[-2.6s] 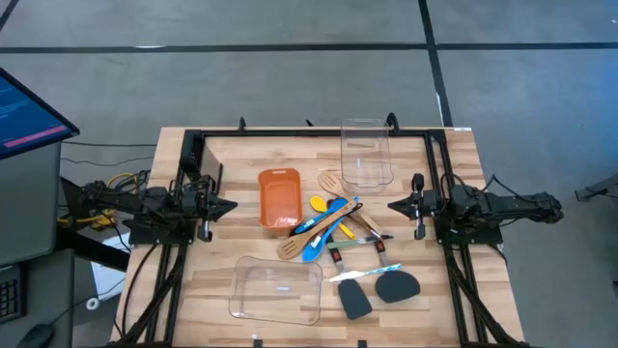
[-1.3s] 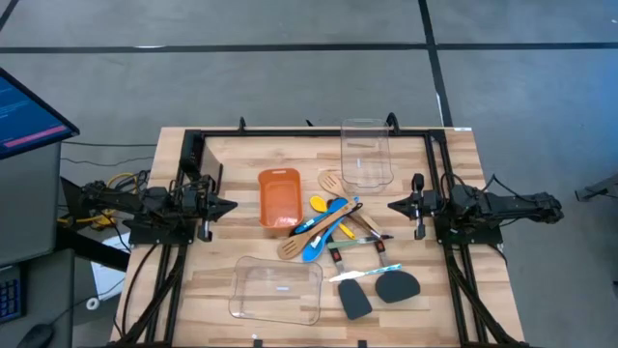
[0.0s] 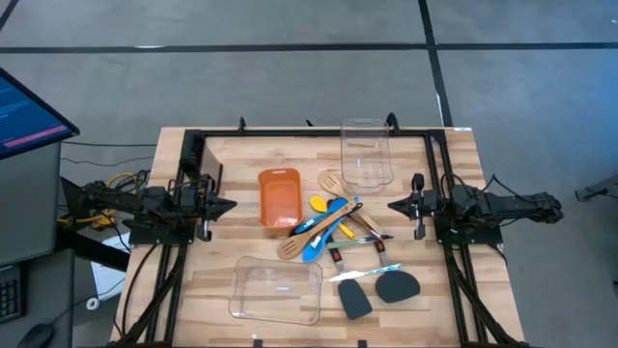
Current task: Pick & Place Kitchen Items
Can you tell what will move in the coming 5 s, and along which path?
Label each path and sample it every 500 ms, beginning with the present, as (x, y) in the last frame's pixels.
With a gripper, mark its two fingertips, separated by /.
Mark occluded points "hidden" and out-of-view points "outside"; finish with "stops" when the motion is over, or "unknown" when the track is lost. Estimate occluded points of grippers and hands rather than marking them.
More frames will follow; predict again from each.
robot's left gripper: (237, 204)/(237, 205) (229, 196)/(229, 196) (243, 197)/(243, 197) (273, 181)/(273, 181) (276, 183)/(276, 184) (288, 188)/(288, 188) (323, 200)/(323, 200) (342, 163)/(342, 163) (371, 158)/(371, 158) (345, 200)/(345, 201) (339, 214)/(339, 214)
robot's right gripper: (388, 205)/(388, 205) (391, 199)/(391, 199) (391, 199)/(391, 199) (391, 199)/(391, 199) (391, 199)/(391, 199) (391, 199)/(391, 199) (391, 193)/(391, 193) stops

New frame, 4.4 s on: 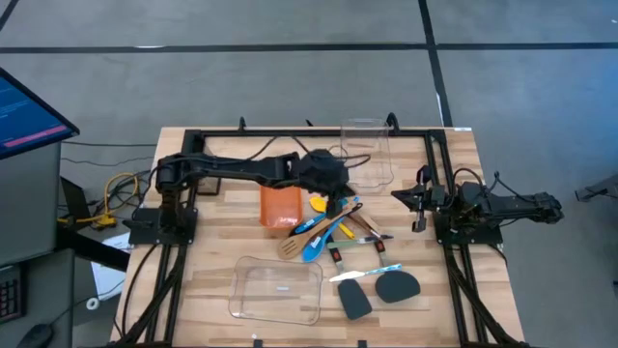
robot's left gripper: (354, 196)/(354, 196) (340, 213)/(340, 213) (330, 215)/(330, 215) (329, 213)/(330, 214) (326, 211)/(328, 218) (330, 208)/(334, 219) (328, 213)/(333, 223) (324, 219)/(327, 229) (321, 216)/(325, 226) stops

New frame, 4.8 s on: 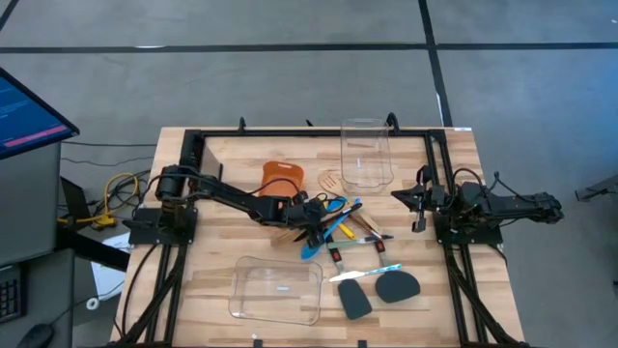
wooden slotted spatula: (310, 224) (310, 224) (304, 217) (297, 210) (290, 197) (286, 185) (290, 173) (302, 169) (307, 169) stops
robot's left gripper: (322, 218)/(326, 226) (324, 220)/(325, 223) (326, 220)/(327, 223) (328, 215)/(329, 219) (303, 188)/(304, 191) (287, 181)/(288, 185) (295, 164)/(296, 168) (311, 164)/(312, 167) stops
robot's right gripper: (392, 193)/(392, 193) (392, 193)/(392, 193) (392, 192)/(392, 192) (392, 193)/(392, 193) (392, 193)/(392, 193) (396, 186)/(396, 186) (402, 178)/(402, 178) (386, 173)/(386, 173) (354, 168)/(354, 168) (333, 160)/(333, 160) (318, 163)/(318, 163)

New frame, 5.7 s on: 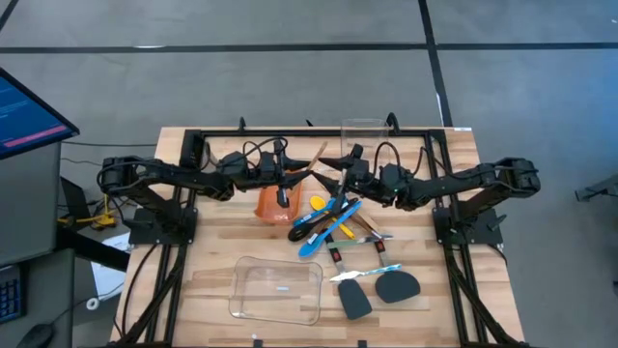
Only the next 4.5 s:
wooden slotted spatula: (309, 170) (310, 173) (310, 175) (311, 176) (311, 176) (312, 176) (312, 176) (313, 175) (324, 171) (351, 160)
robot's left gripper: (313, 167)/(314, 171) (314, 171)/(314, 175) (314, 173)/(315, 177) (314, 173)/(315, 177) (314, 174)/(315, 178) (314, 173)/(315, 178) (314, 171)/(315, 177) (314, 167)/(315, 178) (302, 167)/(303, 179) (277, 174)/(277, 185)
robot's right gripper: (313, 172)/(319, 158) (314, 169)/(320, 155) (303, 170)/(308, 157) (301, 168)/(304, 159) (302, 166)/(304, 161) (302, 166)/(303, 162) (302, 166)/(303, 162) (302, 166)/(304, 162) (317, 158)/(320, 154) (353, 135)/(356, 131)

